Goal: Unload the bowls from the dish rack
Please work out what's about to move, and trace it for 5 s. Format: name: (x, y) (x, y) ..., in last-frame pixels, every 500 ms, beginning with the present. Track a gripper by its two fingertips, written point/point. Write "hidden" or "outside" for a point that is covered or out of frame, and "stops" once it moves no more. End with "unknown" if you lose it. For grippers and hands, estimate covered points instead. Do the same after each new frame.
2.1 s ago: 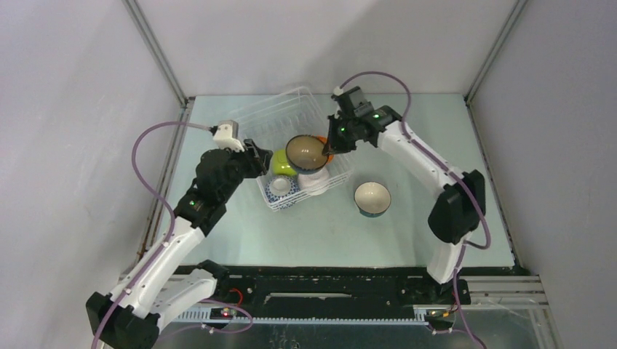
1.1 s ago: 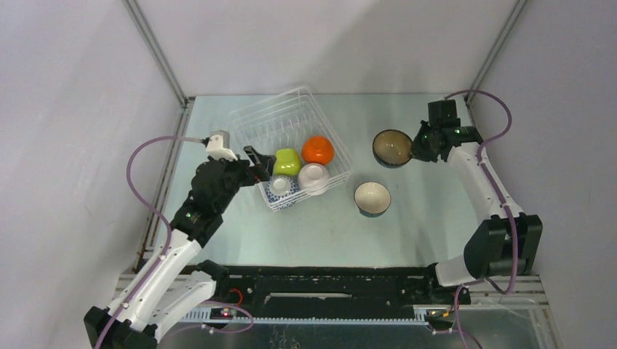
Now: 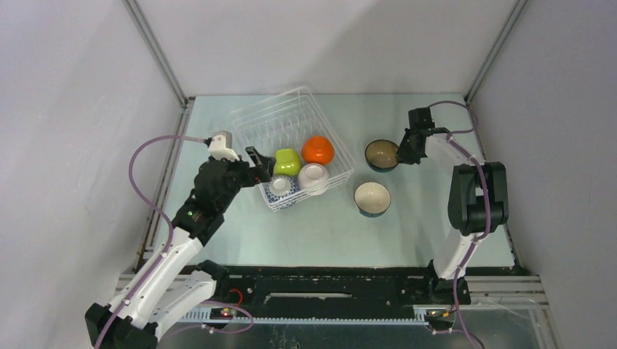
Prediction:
robot's left gripper: (248, 162)/(273, 158) (250, 163)/(274, 159) (259, 166)/(286, 167) (261, 156)/(289, 157) (272, 158)/(299, 159) (274, 158)/(300, 157) (269, 155)/(295, 151) (274, 163)/(298, 159) stops
robot's right gripper: (399, 160)/(401, 161) (398, 141)/(415, 149) (358, 151)/(384, 153) (349, 163)/(375, 161) (341, 163)/(366, 160) (334, 167)/(358, 164) (332, 165)/(355, 162) (326, 166)/(349, 163) (318, 163)/(338, 162) (308, 153)/(323, 156) (301, 153)/(311, 158)

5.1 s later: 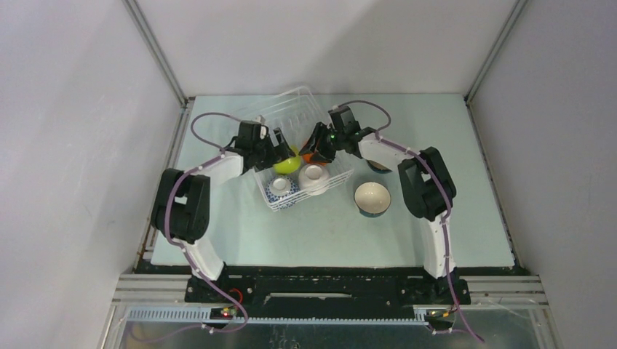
green bowl with white interior: (287, 160) (286, 157) (285, 153) (292, 160) (293, 159) (297, 145) (331, 130) (403, 147) (437, 185) (434, 197) (435, 195)
robot's left gripper: (275, 164)/(294, 155) (274, 163)/(293, 154) (274, 159)/(291, 149) (280, 160)/(296, 152) (284, 152)/(298, 145) (260, 138)/(279, 130) (251, 147)/(271, 140) (270, 157)/(291, 154) (276, 155)/(298, 154) stops
robot's right gripper: (300, 153)/(309, 159) (293, 149)/(300, 157) (291, 142)/(296, 148) (293, 144)/(296, 148) (296, 144)/(296, 144) (293, 135)/(293, 135) (316, 113)/(316, 113) (409, 140)/(409, 140) (428, 173)/(428, 173) (425, 184)/(425, 184) (424, 180)/(429, 183)

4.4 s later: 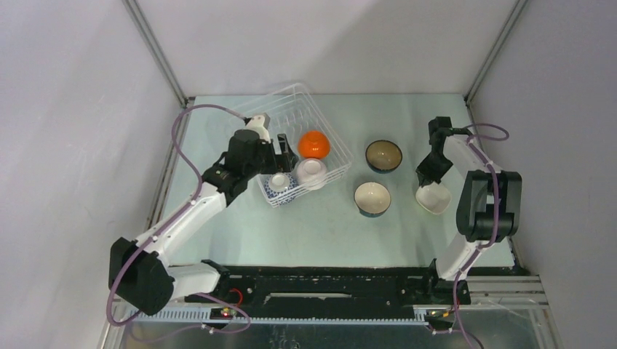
robot's left gripper: (274, 159)/(297, 158) (273, 159)/(296, 158) (273, 159)/(296, 158) (271, 153)/(297, 152) (280, 148)/(308, 153) (294, 154)/(319, 161) (300, 161)/(324, 168) (304, 163)/(328, 169) (305, 163)/(327, 168) (305, 161)/(318, 162) (294, 164)/(318, 167)
robot's right gripper: (424, 186)/(424, 186) (427, 183)/(427, 183) (419, 164)/(441, 179) (410, 146)/(436, 159) (375, 160)/(403, 165) (377, 165)/(403, 169) (374, 164)/(400, 168) (371, 163)/(397, 167) (370, 163)/(396, 167) (364, 165)/(389, 168) (361, 164)/(386, 167)

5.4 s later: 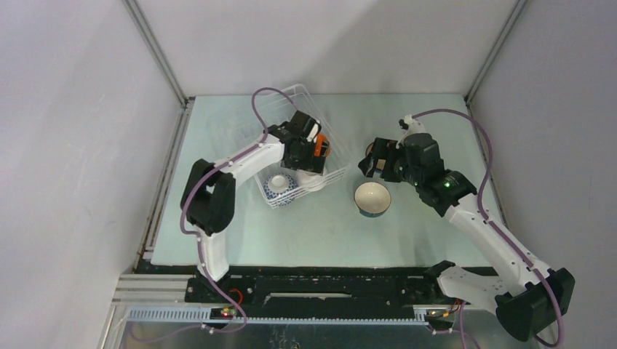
white bowl: (310, 175) (310, 175) (310, 171) (309, 167) (308, 165) (304, 160) (303, 159) (305, 160) (320, 151) (387, 123) (431, 139)
blue patterned bowl: (280, 188) (280, 188) (281, 187) (282, 186) (283, 185) (284, 185) (287, 185) (292, 185) stops
robot's left gripper: (297, 169)/(321, 173) (298, 171)/(318, 173) (296, 169)/(313, 168) (295, 168)/(311, 166) (295, 167)/(310, 165) (291, 164)/(304, 160) (290, 164)/(301, 161) (296, 166)/(306, 165) (279, 148)/(295, 147) (285, 152)/(309, 155) (301, 130)/(326, 135)
robot's right gripper: (360, 165)/(385, 167) (346, 170)/(370, 171) (319, 157)/(338, 158) (315, 154)/(330, 157) (309, 155)/(326, 162) (303, 146)/(316, 155) (299, 139)/(307, 148) (292, 150)/(297, 154) (301, 140)/(306, 144) (384, 108)/(391, 112) (420, 139)/(428, 141)

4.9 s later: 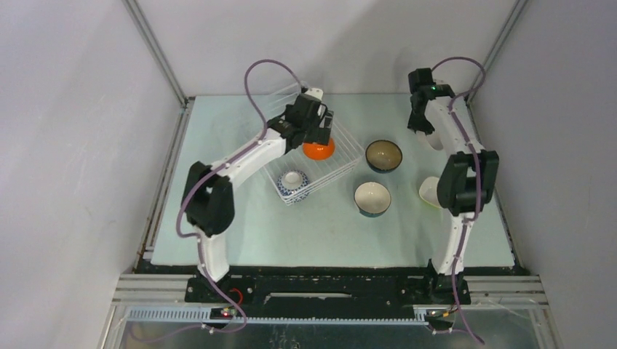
white bowl: (431, 137) (430, 151) (430, 158) (430, 158) hidden hidden (430, 158) (430, 158) (430, 158) hidden (430, 158)
robot's left gripper: (299, 132)/(324, 136) (307, 136)/(330, 142) (308, 139)/(331, 143) (312, 137)/(327, 138) (307, 150)/(318, 148) (302, 153)/(318, 149) (305, 145)/(325, 140) (309, 140)/(328, 134) (309, 136)/(321, 130) (311, 136)/(321, 131) (308, 137)/(316, 133)
robot's right gripper: (418, 132)/(426, 134) (421, 156)/(428, 156) (416, 152)/(437, 152) (385, 122)/(407, 123) (334, 127)/(350, 130) (321, 143)/(338, 149) (333, 116)/(352, 124) (332, 124)/(351, 132) (324, 132)/(341, 142) (321, 128)/(342, 139) (317, 129)/(338, 140)

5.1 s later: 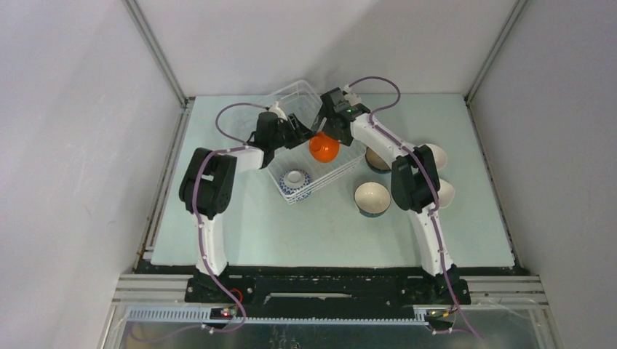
orange bowl: (324, 148) (322, 153) (319, 162) (318, 164) (320, 165) (319, 164) (319, 164) (319, 164) (325, 153) (370, 112) (405, 135)
robot's left gripper: (308, 139)/(316, 135) (301, 143)/(309, 139) (305, 150)/(312, 146) (303, 154)/(311, 149) (297, 153)/(307, 148) (287, 147)/(300, 142) (274, 146)/(289, 140) (263, 140)/(280, 134) (261, 142)/(279, 136) (275, 150)/(300, 152) (284, 160)/(309, 167)
robot's right gripper: (318, 132)/(339, 142) (322, 134)/(331, 139) (310, 146)/(315, 148) (307, 150)/(315, 151) (310, 160)/(310, 160) (318, 145)/(318, 145) (296, 162)/(307, 158) (303, 167)/(312, 163) (309, 153)/(309, 153) (357, 105)/(357, 105) (397, 151)/(397, 151)

